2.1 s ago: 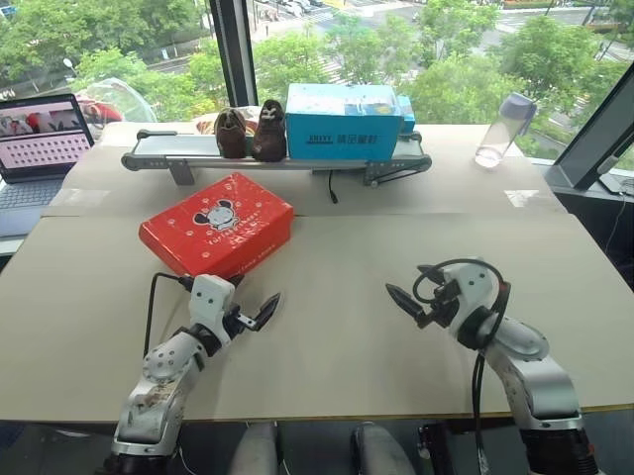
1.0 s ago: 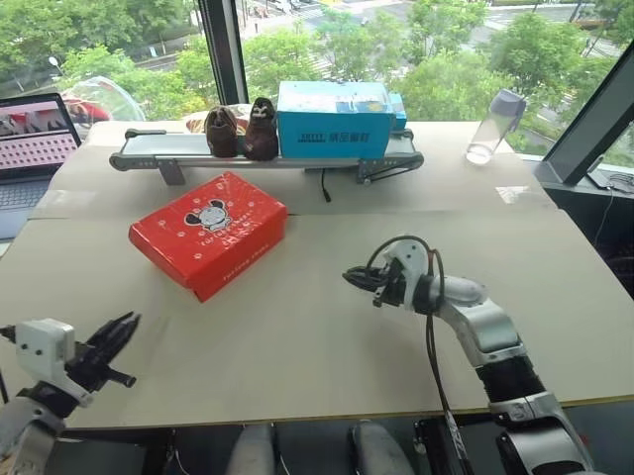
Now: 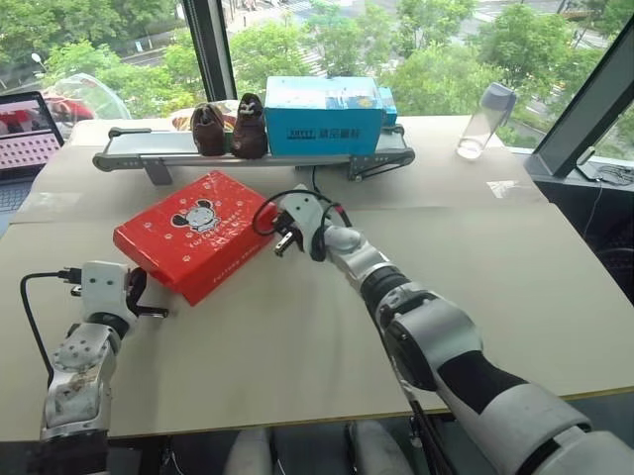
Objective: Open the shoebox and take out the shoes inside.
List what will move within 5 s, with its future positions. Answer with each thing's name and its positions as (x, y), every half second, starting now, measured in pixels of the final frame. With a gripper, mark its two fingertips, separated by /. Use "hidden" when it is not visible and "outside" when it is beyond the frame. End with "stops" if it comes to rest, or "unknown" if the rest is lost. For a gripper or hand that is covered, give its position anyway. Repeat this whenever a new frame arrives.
red shoebox: (200, 235) (199, 230) (196, 230) (206, 228) (233, 226) (263, 236) (292, 256) (321, 275) (340, 287) (338, 292) (334, 291)
left gripper: (138, 267)/(142, 269) (158, 268)/(162, 270) (114, 251)/(118, 253) (100, 226)/(104, 229) (177, 251)/(179, 254) (223, 276)/(224, 279) (246, 275)/(247, 278) (268, 274)/(270, 277) (266, 281)/(266, 284) (227, 286)/(228, 294) (213, 259)/(217, 287)
right gripper: (272, 223)/(275, 220) (241, 254)/(243, 250) (316, 211)/(319, 208) (295, 215)/(297, 212) (320, 225)/(322, 222) (363, 234)/(365, 231) (371, 255)/(373, 251) (380, 276)/(381, 272) (403, 287)/(405, 283) (425, 296)/(426, 293) (403, 289)/(403, 286)

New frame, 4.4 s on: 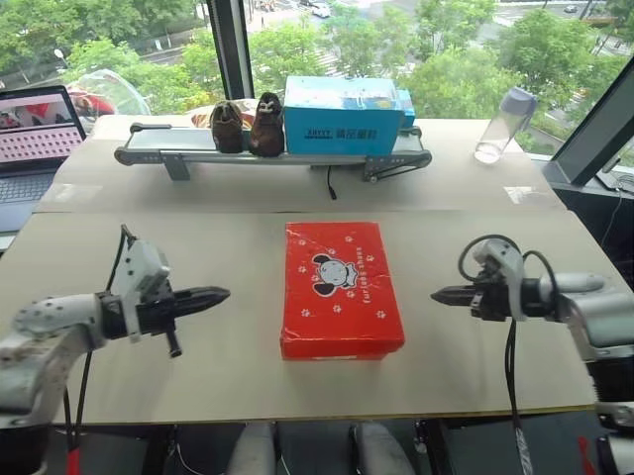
red shoebox: (339, 292) (335, 291) (330, 290) (326, 284) (313, 288) (300, 291) stops
grey sneaker with white sole: hidden hidden hidden hidden hidden (287, 295) (287, 295) (287, 295) (287, 295) (291, 283) (335, 211)
left gripper: (230, 291)/(230, 295) (216, 264)/(219, 288) (202, 238)/(209, 281) (184, 213)/(194, 272) (179, 197)/(190, 260) (174, 181)/(187, 248) (175, 184)/(189, 247) (175, 193)/(187, 251) (176, 193)/(187, 253) (186, 195)/(197, 255) (209, 192)/(218, 249)
right gripper: (430, 297)/(431, 294) (407, 291)/(408, 287) (385, 284)/(385, 280) (364, 268)/(364, 264) (334, 246)/(335, 243) (305, 224)/(307, 221) (294, 251)/(300, 240) (291, 306)/(303, 279) (279, 309)/(294, 284) (286, 277)/(290, 271) (333, 193)/(335, 188)

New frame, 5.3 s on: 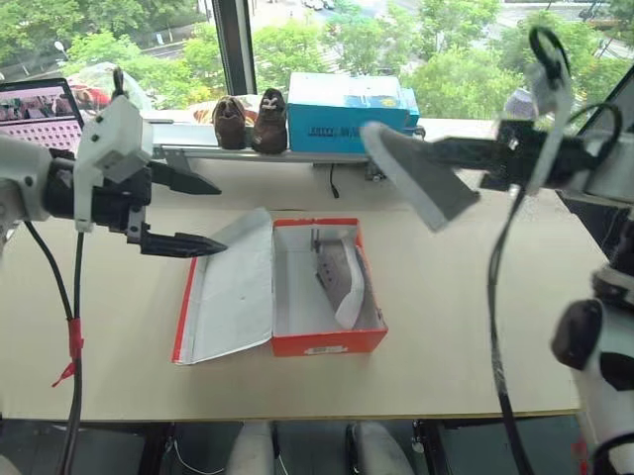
red shoebox: (298, 290) (298, 290) (298, 290) (302, 280) (301, 274) stops
grey sneaker with white sole: (421, 176) (472, 246) (446, 256) (450, 258) stops
grey sneaker with white sole: (331, 282) (331, 282) (331, 282) (340, 276) stops
left gripper: (222, 192)/(228, 247) (228, 191)/(234, 246) (224, 193)/(230, 247) (220, 194)/(228, 248) (217, 195)/(225, 249) (216, 194)/(224, 249) (218, 192)/(227, 248) (244, 196)/(249, 249) (278, 204)/(276, 252) (276, 205)/(274, 253) (268, 204)/(267, 253)
right gripper: (418, 153)/(419, 148) (463, 234)/(464, 230) (400, 199)/(426, 184) (344, 237)/(369, 219) (325, 255)/(348, 234) (336, 253)/(350, 238) (329, 241)/(334, 235) (335, 261)/(338, 256) (351, 296)/(354, 292) (344, 303)/(347, 299) (333, 302)/(341, 294)

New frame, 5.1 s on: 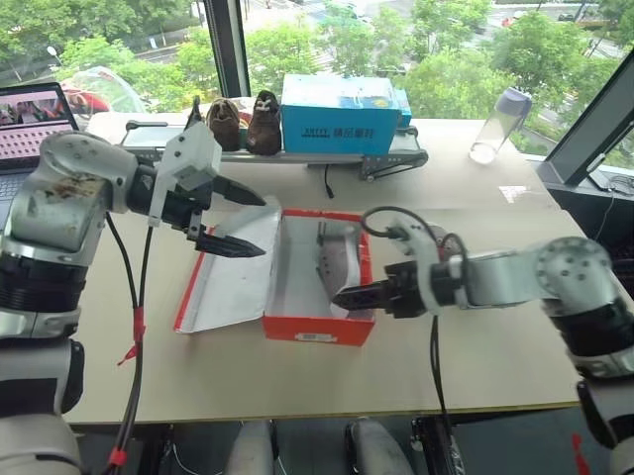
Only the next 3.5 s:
grey sneaker with white sole: (452, 258) (452, 258) (452, 258) (452, 258) (452, 258) (453, 257) (460, 254) (467, 251)
grey sneaker with white sole: (339, 270) (325, 262) (315, 251) (369, 178) (378, 224) (402, 259) (411, 256) (409, 255)
left gripper: (266, 204)/(266, 252) (258, 203)/(259, 252) (251, 202)/(255, 252) (263, 195)/(264, 245) (267, 191)/(267, 241) (259, 188)/(259, 240) (256, 189)/(257, 240) (246, 192)/(250, 241)
right gripper: (331, 301)/(340, 292) (322, 293)/(338, 278) (326, 278)/(335, 267) (378, 210)/(382, 203) (387, 254)/(393, 247) (411, 284)/(417, 279) (439, 269)/(444, 265) (466, 237)/(470, 235)

